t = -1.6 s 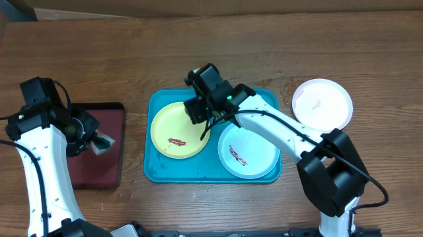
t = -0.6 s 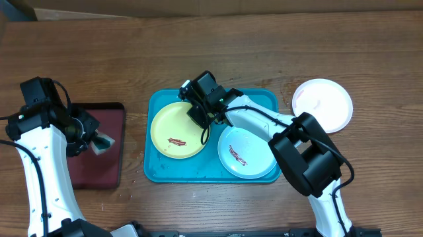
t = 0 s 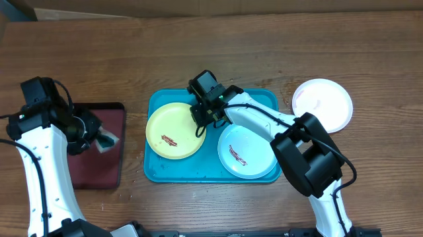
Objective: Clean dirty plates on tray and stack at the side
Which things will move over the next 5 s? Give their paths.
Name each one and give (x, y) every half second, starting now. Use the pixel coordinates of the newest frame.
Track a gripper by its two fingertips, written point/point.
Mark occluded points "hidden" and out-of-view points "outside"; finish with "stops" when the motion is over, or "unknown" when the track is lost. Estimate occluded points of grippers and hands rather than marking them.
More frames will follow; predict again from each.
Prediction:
green and white sponge: (106, 140) (122, 133) (133, 128) (140, 127) (156, 122) (178, 123) (173, 127) (170, 120) (176, 113) (167, 126) (134, 124)
robot's left gripper: (99, 133)/(99, 133) (125, 122)/(126, 122) (128, 122)/(128, 122) (130, 122)/(130, 122) (153, 115)/(154, 115) (181, 115)/(182, 115) (174, 122)/(174, 122) (149, 122)/(150, 122) (179, 105)/(179, 105) (161, 118)/(161, 118) (134, 99)/(135, 99)
robot's right gripper: (202, 117)/(202, 117) (196, 120)/(209, 118) (202, 121)/(213, 115) (208, 122)/(208, 121) (205, 128)/(205, 128) stops

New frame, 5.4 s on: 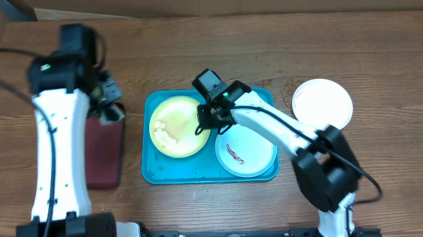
yellow plate: (180, 126) (177, 105) (189, 91) (201, 77) (211, 79) (240, 75) (313, 75) (338, 95) (326, 104) (323, 105) (323, 105)
green and white sponge: (112, 113) (101, 136) (97, 136) (93, 136) (91, 136) (92, 136) (93, 135) (95, 135) (99, 132) (104, 129) (106, 128)
robot's left gripper: (104, 104)/(104, 104) (93, 128)/(93, 128) (81, 133)/(81, 133) (82, 131)/(82, 131) (82, 131)/(82, 131) (82, 131)/(83, 131) (85, 131)/(86, 131) (87, 129)/(87, 129) (91, 127)/(92, 127) (99, 122)/(99, 122) (100, 122)/(100, 122)
robot's right gripper: (209, 122)/(209, 122) (209, 98)/(209, 97) (221, 77)/(221, 77) (219, 67)/(219, 67) (220, 78)/(220, 78) (256, 80)/(256, 80) (373, 85)/(373, 85) (361, 113)/(361, 113) (317, 100)/(332, 111) (253, 126)/(272, 120) (254, 131)/(271, 123)

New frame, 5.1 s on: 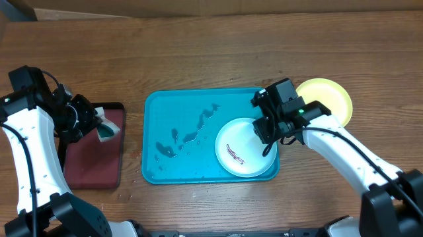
light blue plate: (246, 147) (246, 147) (242, 148) (225, 138) (208, 133) (203, 133) stops
green and white sponge: (106, 128) (106, 128) (106, 128) (131, 121) (171, 118) (192, 126) (200, 132) (202, 131) (189, 127) (189, 129) (201, 135)
robot's left gripper: (100, 122)/(100, 122) (100, 122)/(100, 122) (100, 122)/(100, 121) (119, 116)/(119, 116) (174, 106)/(175, 106) (195, 122)/(195, 122) (201, 123)/(201, 123) (204, 125)/(204, 125) (183, 126)/(183, 126) (185, 109)/(187, 109) (205, 128)/(208, 127)
robot's right gripper: (257, 132)/(268, 125) (256, 131)/(270, 120) (257, 136)/(266, 129) (247, 131)/(247, 131) (239, 134)/(239, 134) (230, 133)/(230, 133) (233, 132)/(233, 132) stops

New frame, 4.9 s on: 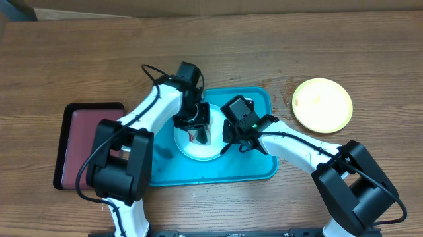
light blue plate: (202, 132) (204, 132) (204, 132) (203, 132) (200, 132) (198, 133) (200, 132) (203, 133) (203, 132) (202, 130) (199, 100)
green and white sponge: (200, 134) (202, 135) (202, 134) (199, 136) (189, 136) (179, 136) (188, 127) (198, 128) hidden hidden hidden
robot's left gripper: (203, 128)/(206, 127) (195, 131)/(214, 129) (192, 123)/(207, 121) (199, 136)/(208, 135) (202, 136)/(202, 136) (170, 138)/(170, 138) (181, 114)/(181, 113) (205, 128)/(205, 128) (166, 128)/(166, 128) (127, 102)/(127, 102) (72, 125)/(72, 125)
robot's right gripper: (234, 131)/(234, 131) (235, 131)/(235, 131) (235, 131)/(235, 131) (235, 131)/(235, 131) (235, 131)/(235, 131) (230, 133)/(231, 133) (234, 131)/(234, 131) (234, 131)/(235, 131) (232, 132)/(232, 132) (231, 123)/(231, 123) (222, 81)/(222, 81)

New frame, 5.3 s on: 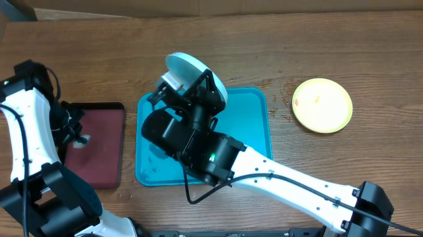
light blue plate: (197, 79) (203, 71) (229, 74) (252, 80) (322, 82) (322, 101) (323, 105) stops
green and white sponge: (81, 140) (84, 141) (85, 141) (86, 139) (86, 138) (85, 137) (92, 141) (99, 148) (100, 152) (98, 148) (96, 144)
robot's left gripper: (77, 139)/(77, 139) (80, 139)/(80, 139) (81, 139)/(81, 139) (82, 138)/(82, 138) (82, 137)/(82, 136) (82, 136)/(82, 136) (87, 137)/(88, 137) (95, 147)/(98, 144) (92, 155)/(104, 139) (98, 153)/(99, 152) (97, 154)/(97, 154)
robot's right gripper: (211, 75)/(211, 75) (212, 69)/(212, 69) (241, 68)/(241, 68) (283, 71)/(283, 71) (361, 102)/(361, 102) (350, 108)/(357, 114) (307, 104)/(317, 110) (270, 106)/(282, 110) (260, 109)/(273, 112) stops

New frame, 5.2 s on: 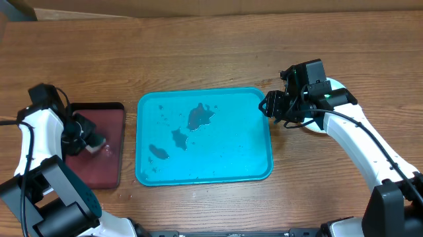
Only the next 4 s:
green and white sponge: (94, 142) (96, 143) (100, 148) (97, 148) (97, 148) stops
robot's left gripper: (89, 143)/(89, 142) (92, 146)/(92, 146) (93, 156)/(99, 148) (94, 143)/(94, 143) (102, 152)/(102, 152) (86, 137)/(86, 137) (90, 146)/(90, 146) (84, 144)/(84, 144) (96, 154)/(96, 154)

